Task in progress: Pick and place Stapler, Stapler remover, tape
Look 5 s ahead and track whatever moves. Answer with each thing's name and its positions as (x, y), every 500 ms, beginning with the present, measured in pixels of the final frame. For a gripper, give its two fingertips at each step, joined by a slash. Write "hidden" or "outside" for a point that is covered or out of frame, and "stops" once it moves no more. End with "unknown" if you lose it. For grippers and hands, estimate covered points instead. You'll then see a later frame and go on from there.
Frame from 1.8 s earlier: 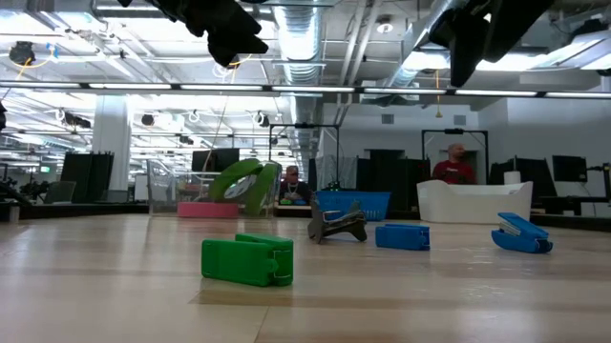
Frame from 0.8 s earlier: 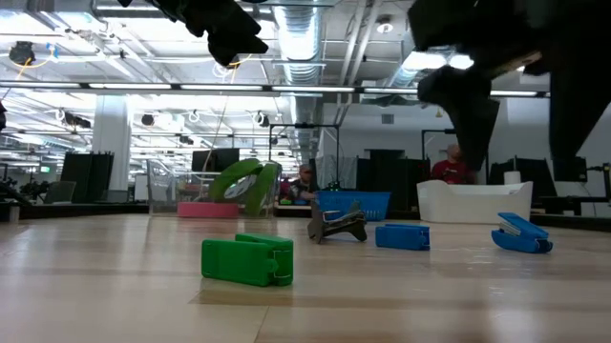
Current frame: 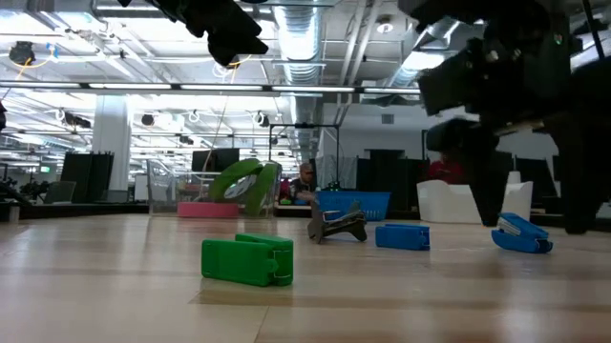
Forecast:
blue mini stapler: (521, 233) (521, 233) (520, 235) (499, 201) (470, 153) (413, 110) (392, 102) (369, 107) hidden hidden hidden
robot's left gripper: (266, 50)/(259, 33) (266, 51)/(260, 34) (267, 50)/(260, 33) (267, 50)/(260, 33) (268, 49)/(261, 32) (269, 47)/(263, 30) (277, 39)/(273, 23) (279, 44)/(278, 30) stops
robot's right gripper: (567, 233)/(489, 226) (568, 257)/(496, 245) (553, 255)/(501, 246) (551, 251)/(506, 245) (486, 162)/(462, 168) (413, 111)/(411, 117) (401, 102)/(404, 107) (363, 99)/(370, 103) (349, 138)/(358, 139) (347, 165)/(358, 165) (344, 165)/(359, 166)

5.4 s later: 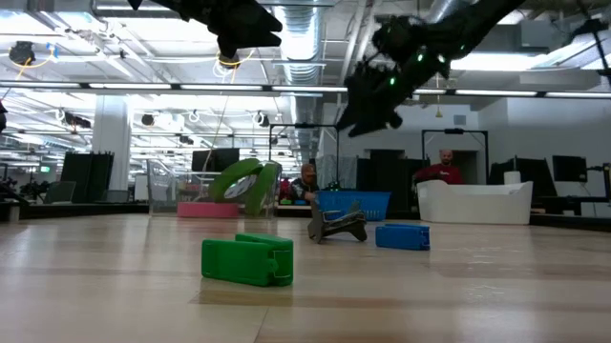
robot's left gripper: (281, 42)/(282, 29) (281, 41)/(282, 27) (283, 29)/(280, 10) (292, 37)/(283, 9) (288, 14)/outside outside outside (222, 5)/outside (220, 12)/outside stops
robot's right gripper: (335, 131)/(348, 136) (334, 98)/(344, 110) (361, 78)/(369, 99) (384, 41)/(392, 76) (406, 48)/(410, 82) (420, 33)/(418, 72) (384, 86)/(394, 116) (328, 142)/(350, 170) (339, 154)/(365, 184) (334, 192)/(361, 221) (336, 198)/(356, 217)

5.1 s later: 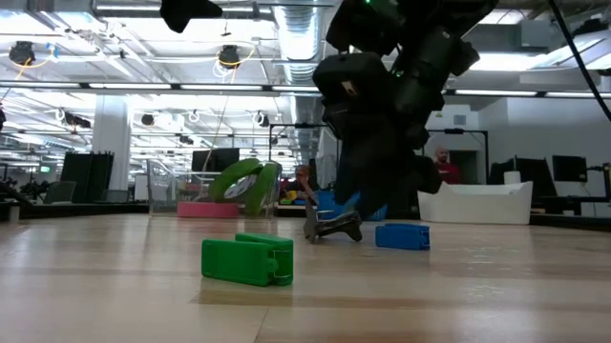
dark grey staple remover: (332, 223) (332, 223) (333, 223) (326, 216) (307, 189) (327, 150) (384, 137) (446, 134) (470, 151) hidden hidden
robot's right gripper: (337, 201)/(354, 217) (341, 206)/(349, 213) (345, 210)/(345, 210) (344, 209)/(344, 209) (321, 180)/(321, 180) (330, 141)/(330, 141) (382, 119)/(382, 119) (447, 124)/(447, 124) (471, 143)/(471, 143) (478, 152)/(479, 152) (463, 149)/(478, 142)

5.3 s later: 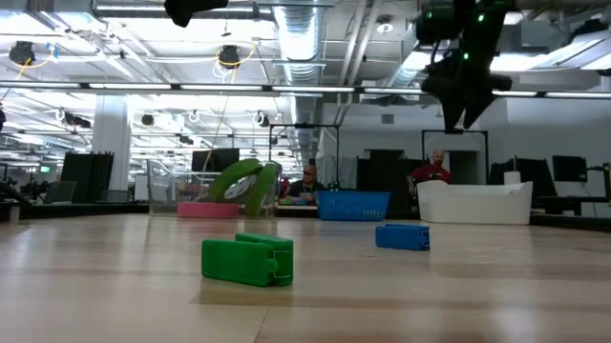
robot's right gripper: (449, 133)/(465, 129) (433, 108)/(444, 112) (408, 74)/(414, 91) (402, 90)/(407, 116) (404, 121)/(411, 149) (397, 136)/(404, 158) (384, 175)/(393, 185) (393, 179)/(399, 188) (394, 193)/(400, 198) (397, 233)/(403, 230) (412, 239)/(414, 238)

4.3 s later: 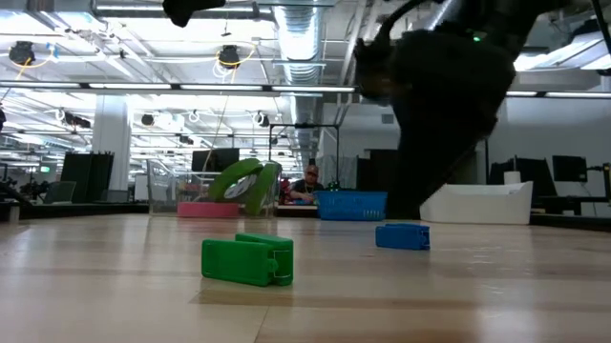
blue mini stapler: (402, 236) (400, 236) (399, 236) (375, 219) (341, 191) (340, 166) (346, 157) (352, 149) hidden hidden hidden
robot's left gripper: (224, 2)/outside (225, 2)/outside (225, 2)/outside (225, 2)/outside outside outside outside outside outside outside (240, 2)/outside
robot's right gripper: (392, 217)/(400, 218) (406, 237)/(409, 235) (413, 239)/(414, 238) (388, 224)/(391, 224) (347, 191)/(351, 191) (345, 163)/(349, 164) (358, 139)/(362, 140) (353, 149)/(357, 150) (349, 176)/(353, 177) (339, 159)/(352, 163) (349, 99)/(358, 107)

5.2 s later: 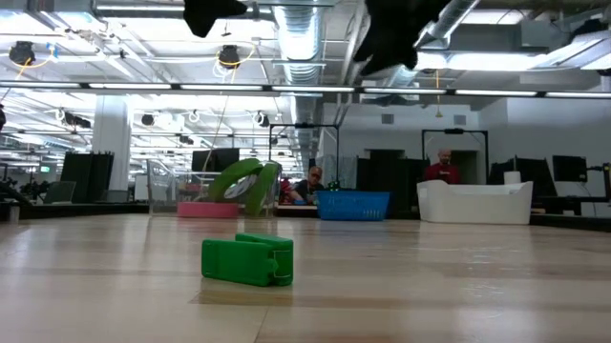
robot's left gripper: (246, 9)/outside outside outside outside outside outside outside (271, 96)/(161, 59) (275, 191)/(162, 189) (287, 212)/(193, 223) (283, 230)/(202, 245)
robot's right gripper: (355, 66)/(361, 77) (355, 33)/(359, 48) (350, 33)/(356, 52) (362, 41)/(367, 60) (377, 50)/(380, 68) (404, 24)/(405, 43) (407, 16)/(408, 34) (407, 25)/(408, 42) (415, 31)/(416, 47) stops

